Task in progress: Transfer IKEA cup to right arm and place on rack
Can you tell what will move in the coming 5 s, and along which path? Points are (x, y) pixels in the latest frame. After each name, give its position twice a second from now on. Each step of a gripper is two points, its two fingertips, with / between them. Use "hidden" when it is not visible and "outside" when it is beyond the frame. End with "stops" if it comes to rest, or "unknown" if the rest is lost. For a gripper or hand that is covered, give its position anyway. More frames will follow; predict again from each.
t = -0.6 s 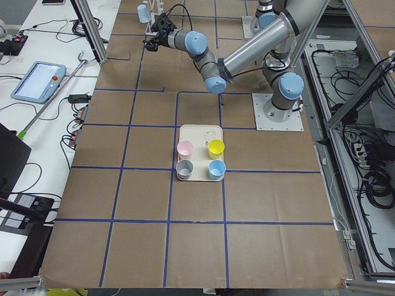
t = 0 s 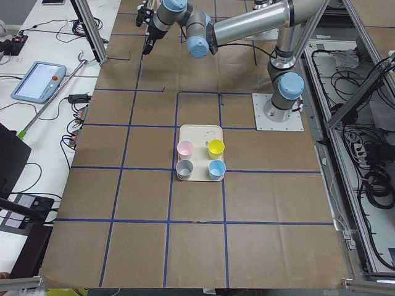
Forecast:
robot's left gripper: (145, 54)/(150, 40) (167, 60)/(170, 47) (185, 57)/(187, 43) (188, 56)/(189, 43) (188, 54)/(188, 41) (186, 54)/(187, 41) (184, 53)/(185, 41) stops

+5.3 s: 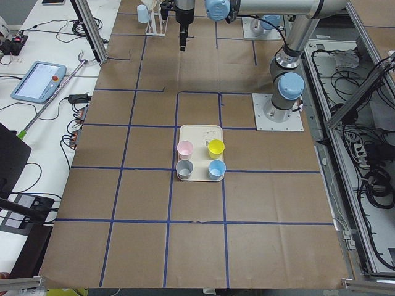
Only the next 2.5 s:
robot's right gripper: outside (185, 1)/outside outside outside stops

